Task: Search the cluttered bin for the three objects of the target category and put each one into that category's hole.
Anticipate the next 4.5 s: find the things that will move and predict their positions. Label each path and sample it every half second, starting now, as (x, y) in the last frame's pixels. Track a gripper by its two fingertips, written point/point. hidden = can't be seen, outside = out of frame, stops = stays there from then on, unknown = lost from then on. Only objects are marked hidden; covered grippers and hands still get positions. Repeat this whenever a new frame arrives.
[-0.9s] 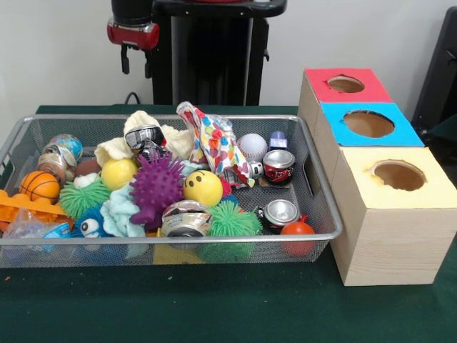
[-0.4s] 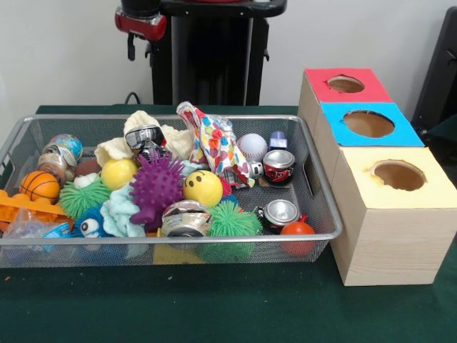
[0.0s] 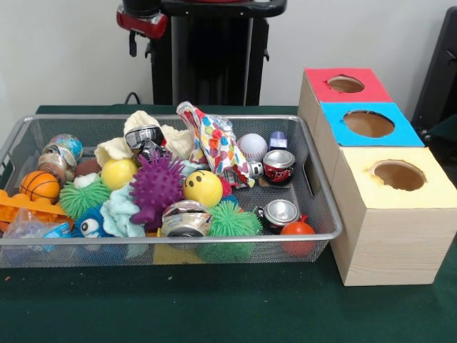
gripper: (149, 61)/(134, 57) (124, 67)/(110, 61) (108, 81)/(94, 75) (102, 96)/(88, 91) (98, 107)/(84, 102) (93, 119)/(90, 118) (91, 119)/(91, 119) (94, 120)/(87, 118) (95, 121)/(80, 116) (84, 112)/(69, 106)

